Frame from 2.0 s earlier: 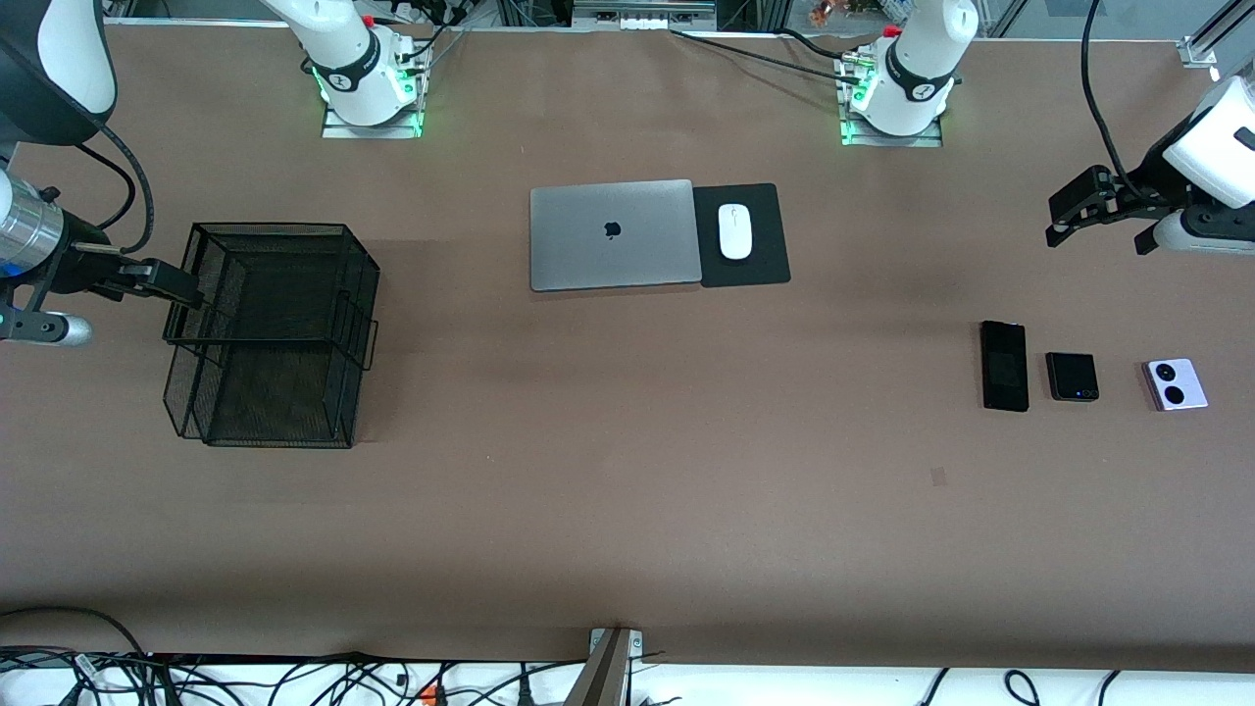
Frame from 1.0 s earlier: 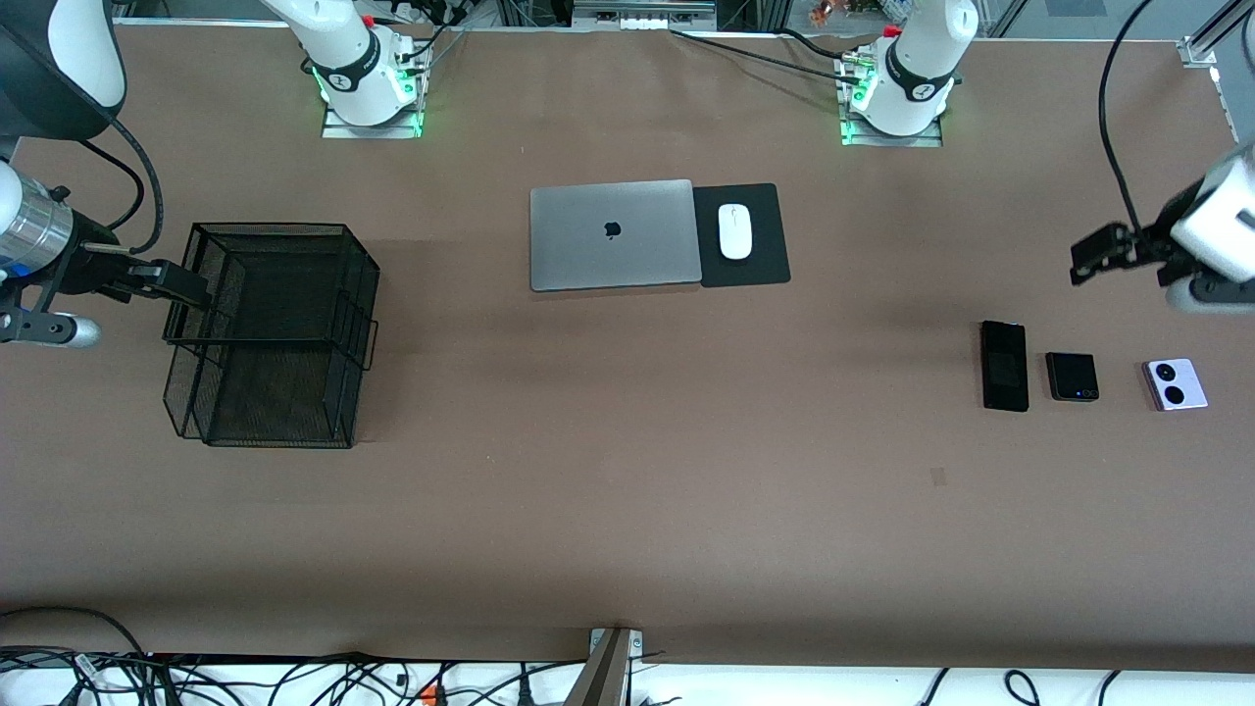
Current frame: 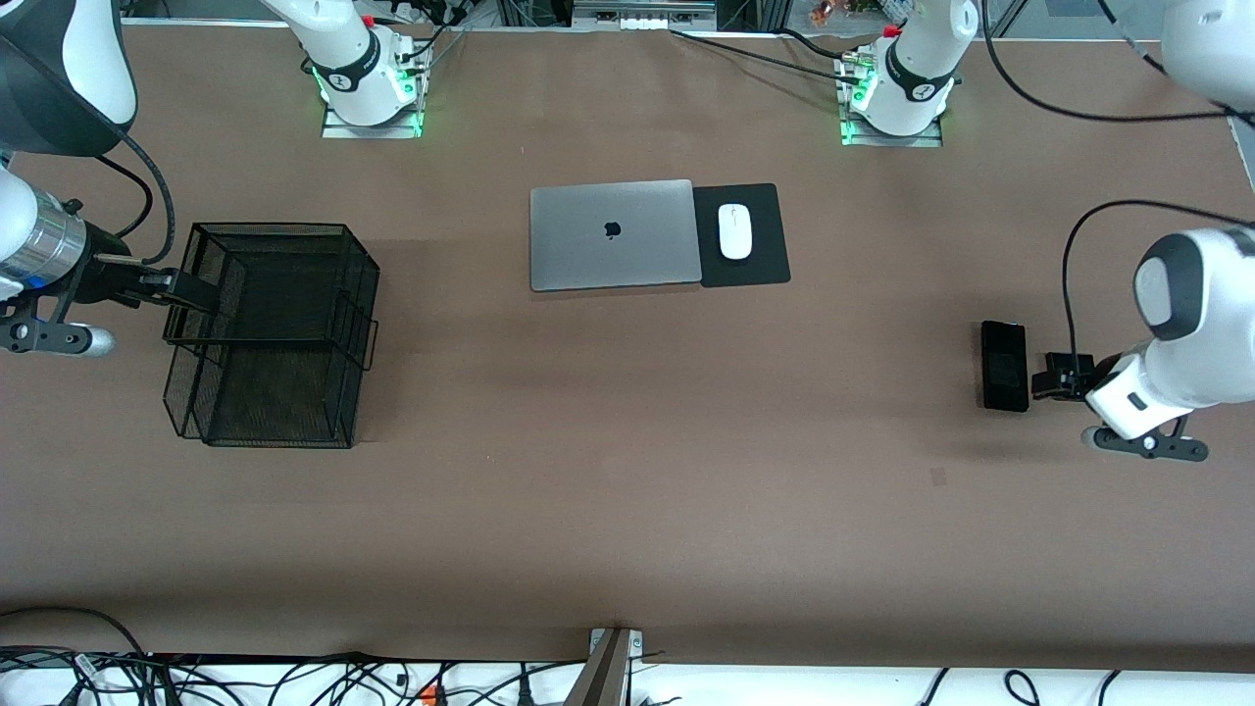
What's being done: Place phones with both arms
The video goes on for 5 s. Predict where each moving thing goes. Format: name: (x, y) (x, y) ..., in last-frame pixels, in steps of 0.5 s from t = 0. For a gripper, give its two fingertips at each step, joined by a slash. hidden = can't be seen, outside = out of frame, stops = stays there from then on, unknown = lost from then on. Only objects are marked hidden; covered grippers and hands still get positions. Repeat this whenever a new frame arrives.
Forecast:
long black phone: (1004, 367) (1004, 367) (1004, 367) (1004, 367) (1004, 367) (1004, 367) (1000, 372) (989, 391) (964, 408) (845, 402) (745, 389)
robot's left gripper: (1037, 394)/(1100, 402) (1010, 400)/(1066, 408) (993, 382)/(1045, 389) (987, 374)/(1039, 379) (980, 368)/(1030, 372) (977, 368)/(1024, 372) (981, 370)/(1023, 373) (1004, 385)/(1048, 388) (941, 413)/(988, 415) (815, 407)/(859, 405) (723, 393)/(766, 389)

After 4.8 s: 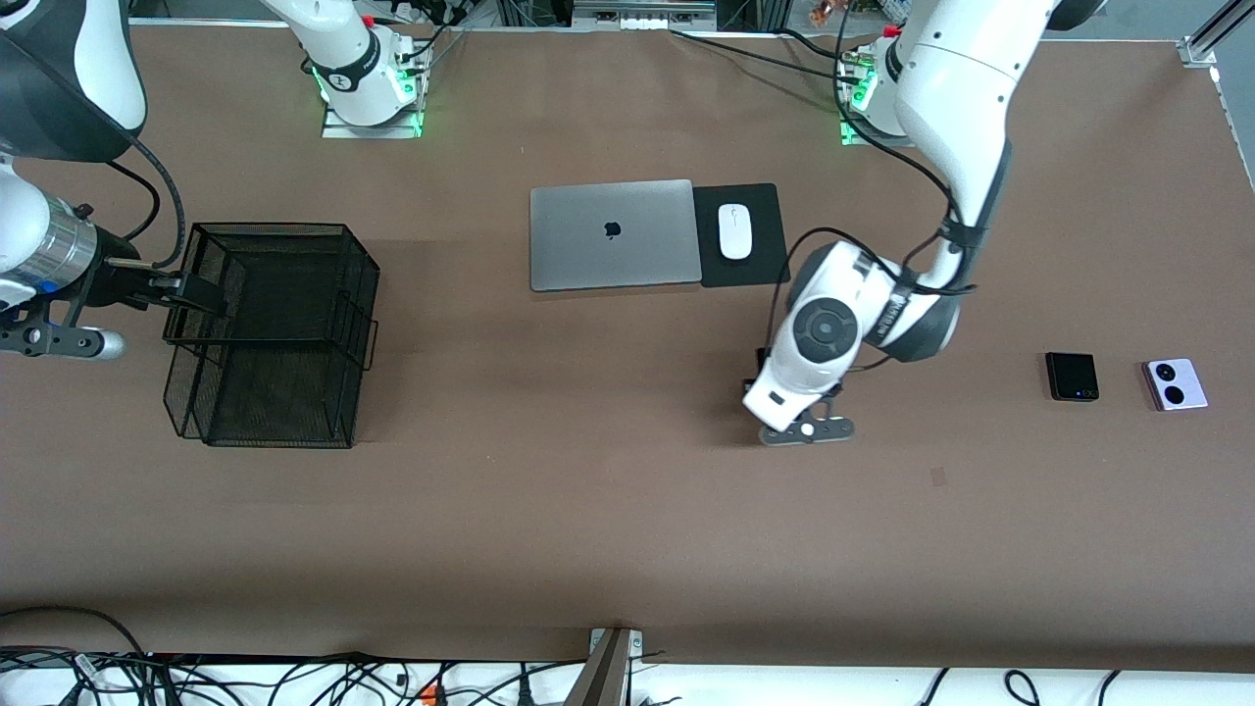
long black phone: (778, 394) (684, 379) (623, 372) (600, 364) stops
robot's left gripper: (761, 400)/(805, 396) (663, 380)/(706, 376) (599, 377)/(641, 373) (577, 369)/(618, 364) (576, 366)/(617, 360) (570, 369)/(618, 362) (587, 376)/(637, 368) (657, 391)/(715, 386) (779, 408)/(843, 408) (912, 393)/(983, 399) (996, 389)/(1070, 404)
robot's right gripper: (150, 305)/(220, 312) (150, 305)/(220, 312) (149, 305)/(220, 313) (149, 305)/(220, 313) (147, 306)/(218, 314) (151, 307)/(221, 315) (153, 309)/(224, 317) (180, 310)/(252, 314) (340, 320)/(406, 310) (486, 330)/(546, 320) (551, 345)/(603, 331)

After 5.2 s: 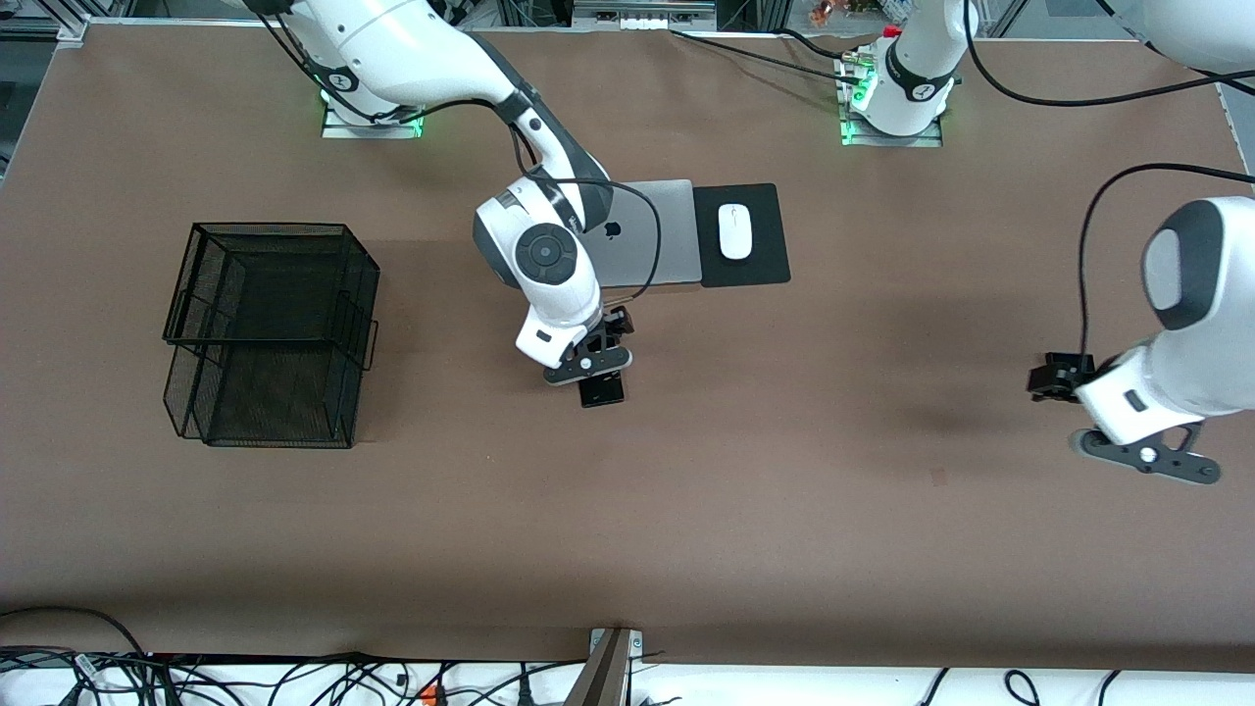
long black phone: (596, 361) (596, 361) (596, 361) (596, 361) (596, 361) (597, 366) (510, 386) (370, 377) (247, 343) (205, 307) (216, 282)
robot's left gripper: (1036, 393)/(1109, 411) (1093, 394)/(1163, 409) (1093, 387)/(1157, 397) (1091, 376)/(1150, 382) (1071, 377)/(1126, 382) (1055, 377)/(1108, 381) (1054, 375)/(1105, 378) (1049, 375)/(1101, 377) (1046, 376)/(1096, 379) (1050, 377)/(1092, 380) (1059, 388)/(1102, 391)
robot's right gripper: (562, 352)/(613, 339) (564, 365)/(614, 352) (566, 366)/(615, 355) (570, 364)/(619, 354) (576, 367)/(616, 358) (575, 371)/(615, 362) (499, 393)/(545, 390) (344, 372)/(399, 370) (212, 351)/(271, 345) (175, 307)/(229, 302) (197, 287)/(244, 283)

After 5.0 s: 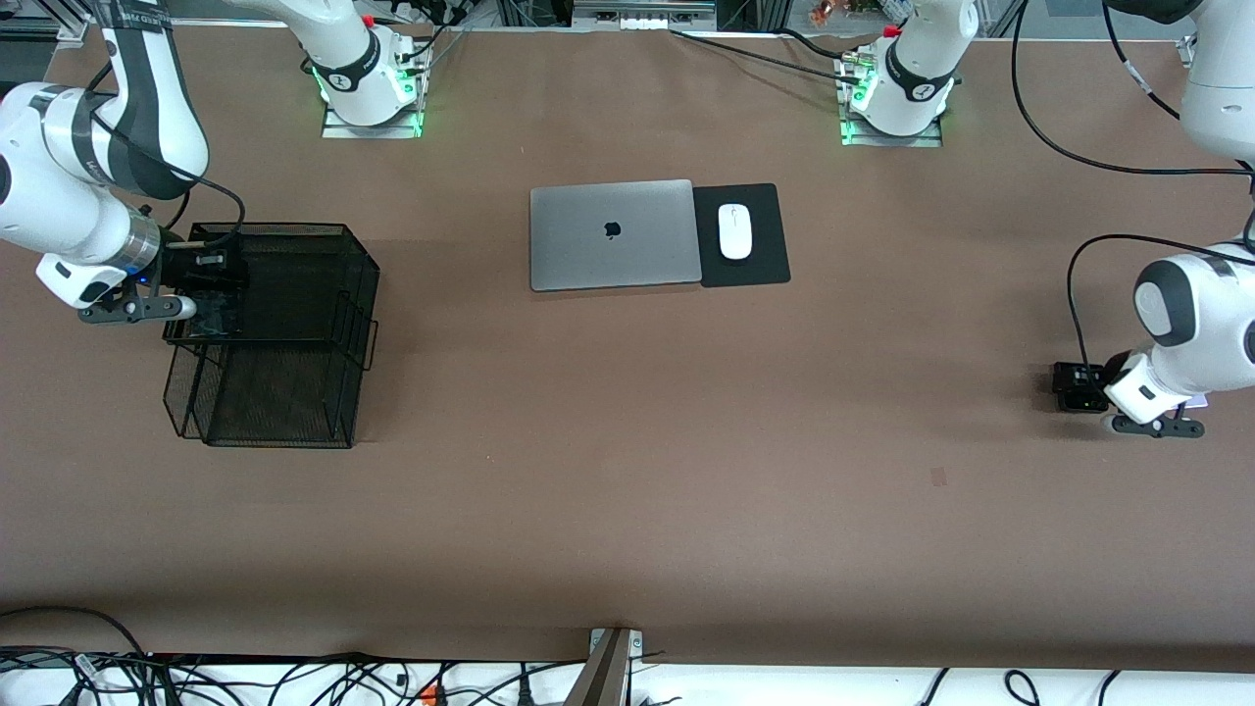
small black folded phone: (1080, 388) (1077, 417) (1007, 431) (914, 412) (819, 399) hidden hidden hidden (612, 368) stops
robot's left gripper: (1057, 387)/(1101, 389) (1053, 416)/(1101, 420) (984, 431)/(1033, 432) (887, 417)/(937, 411) (801, 394)/(849, 385) (708, 380)/(752, 370) (628, 384)/(672, 376) (597, 372)/(638, 367) (591, 377)/(631, 367) (588, 378)/(632, 366) (595, 376)/(645, 365)
robot's right gripper: (196, 288)/(243, 284) (196, 287)/(242, 283) (196, 290)/(242, 288) (197, 292)/(243, 289) (180, 301)/(238, 299) (169, 307)/(233, 306) (214, 315)/(282, 317) (217, 315)/(285, 317) (217, 315)/(286, 316) stops

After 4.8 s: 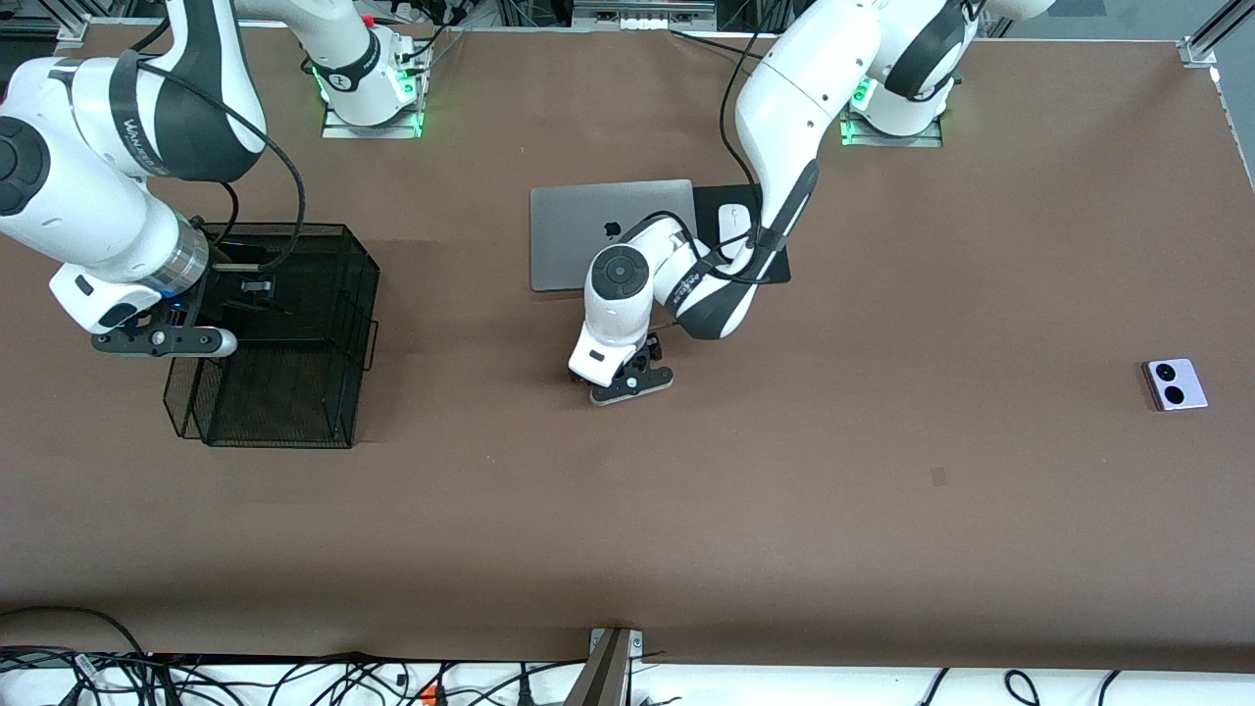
small black folded phone: (612, 371) (612, 371) (612, 371) (612, 371) (612, 371) (612, 371) (612, 371) (614, 373) (599, 385) (499, 381) (341, 359)
robot's left gripper: (589, 378)/(637, 365) (636, 386)/(691, 376) (757, 398)/(818, 392) (899, 421)/(964, 425) (1063, 429)/(1133, 438) (1111, 429)/(1182, 436) (1147, 425)/(1216, 430) (1159, 419)/(1227, 423) (1189, 399)/outside (1181, 388)/(1238, 381) (1162, 385)/(1215, 378)
robot's right gripper: (222, 314)/(290, 316) (241, 314)/(309, 313) (411, 332)/(473, 318) (558, 351)/(611, 334) (582, 364)/(630, 349) (585, 370)/(632, 354) (588, 372)/(634, 356) (595, 377)/(633, 363) (590, 383)/(629, 369) (483, 395)/(533, 387) (302, 344)/(360, 345)

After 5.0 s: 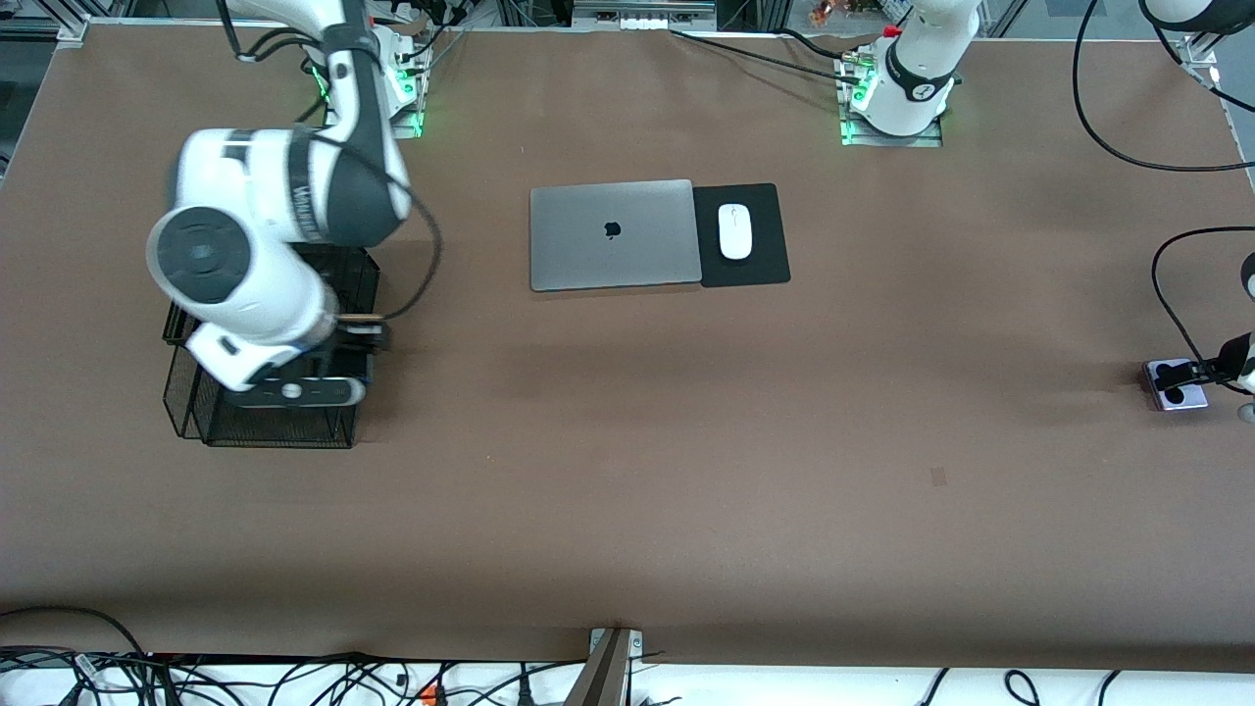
small black folded phone: (345, 361) (290, 339) (274, 321) (285, 311) stops
lilac folded phone: (1175, 384) (1175, 384) (1175, 384) (1177, 384) (1181, 386) (1184, 388) (1185, 405) (1186, 427) (1079, 460) (914, 448) hidden
robot's left gripper: (1162, 385)/(1216, 378) (1152, 388)/(1204, 381) (1149, 389)/(1201, 382) (1153, 386)/(1205, 379) (1154, 389)/(1200, 383) (1155, 389)/(1200, 383) (1176, 399)/(1223, 393) (1159, 430)/(1209, 422) (1052, 468)/(1098, 456) (883, 451)/(928, 439) (762, 413)/(808, 402)
robot's right gripper: (310, 347)/(368, 348) (244, 320)/(297, 324) (257, 300)/(303, 304) (267, 296)/(313, 301) (261, 295)/(316, 301) (244, 304)/(303, 309) (200, 309)/(265, 313) (213, 320)/(279, 322) (220, 343)/(285, 342) (211, 348)/(276, 347) (218, 345)/(288, 348)

